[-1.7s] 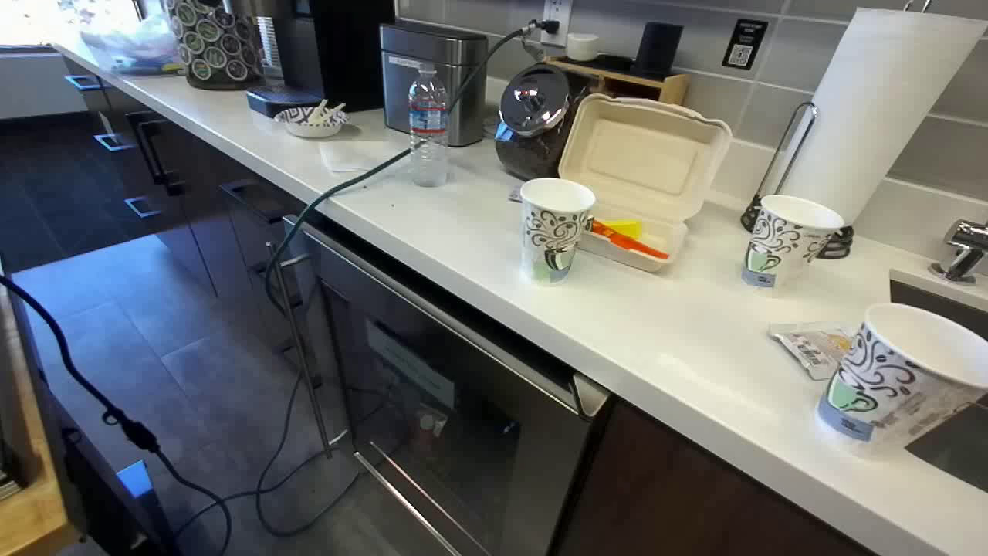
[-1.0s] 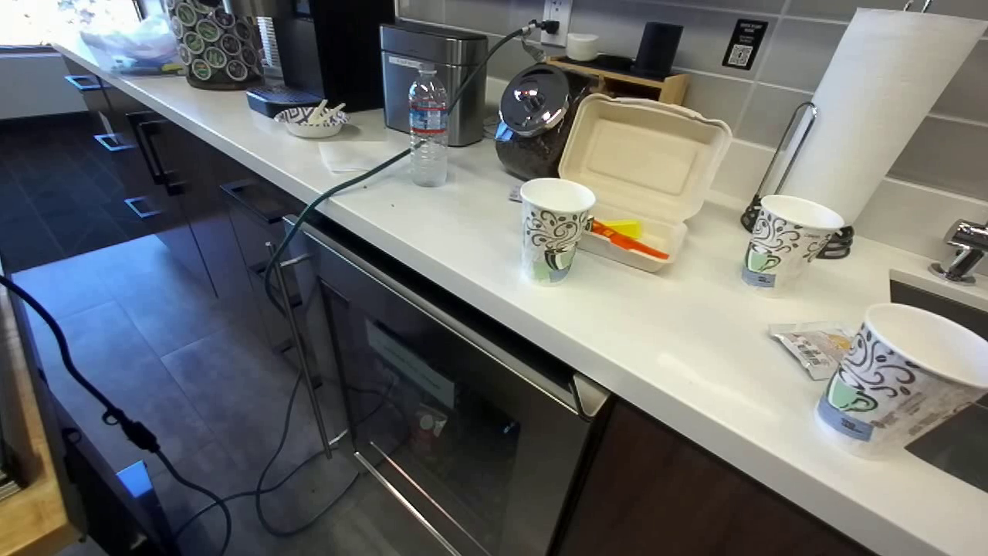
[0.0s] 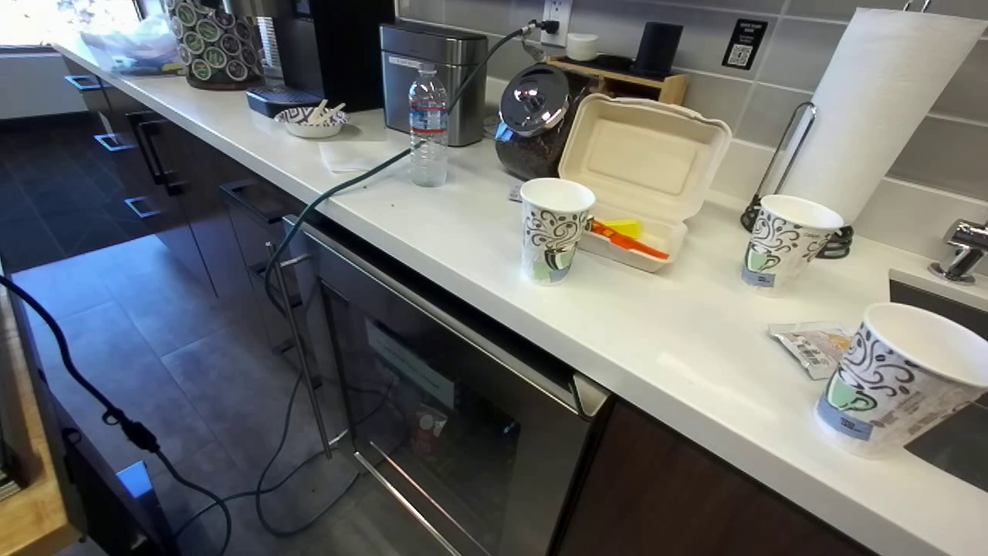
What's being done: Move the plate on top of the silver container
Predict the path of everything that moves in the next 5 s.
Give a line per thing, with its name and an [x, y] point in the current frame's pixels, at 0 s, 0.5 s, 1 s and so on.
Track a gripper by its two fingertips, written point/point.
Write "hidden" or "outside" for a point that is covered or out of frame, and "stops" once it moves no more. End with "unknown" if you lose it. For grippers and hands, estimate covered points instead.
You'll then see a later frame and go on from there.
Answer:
patterned paper plate: [312, 120] [312, 120] [312, 120] [312, 120] [312, 120] [312, 120] [312, 120] [312, 120] [312, 120] [315, 115] [311, 85]
robot gripper: outside outside outside [270, 43]/[258, 29] [279, 76]/[266, 59] [288, 105]/[276, 86] [300, 120]/[287, 100] [313, 134]/[299, 114] [316, 134]/[310, 120] [321, 133]/[319, 123] [317, 99]/[315, 90]

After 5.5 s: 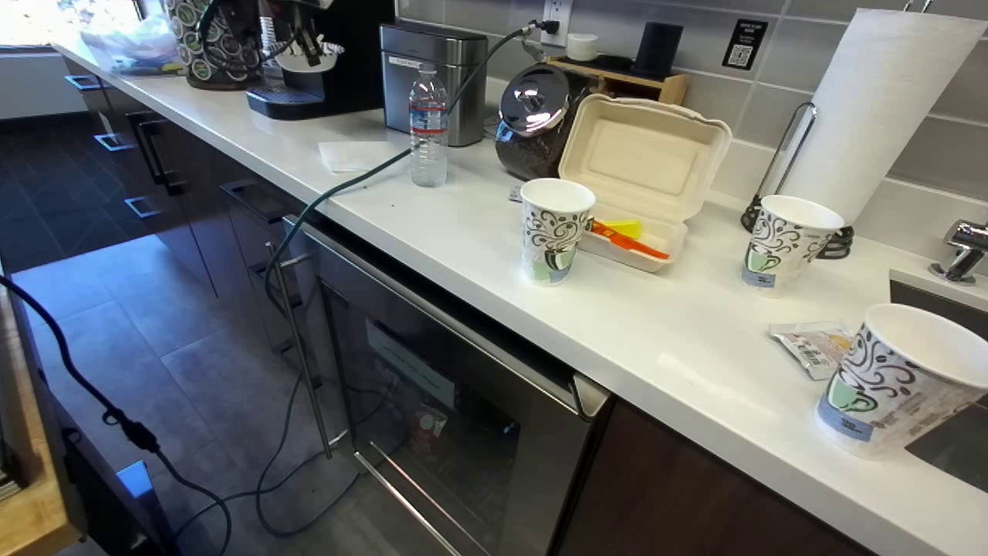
patterned paper plate: [307, 56] [312, 23] [315, 3] [415, 12] hidden [414, 0] [421, 2] [430, 4] [432, 5] [428, 10] [425, 15]
robot gripper: [313, 65]/[310, 57] [318, 30]/[315, 23] [321, 9]/[318, 3] [411, 17]/[408, 9] outside outside outside [420, 7]/[418, 1] [421, 8]/[419, 2] [417, 12]/[415, 6] [412, 15]/[411, 9]

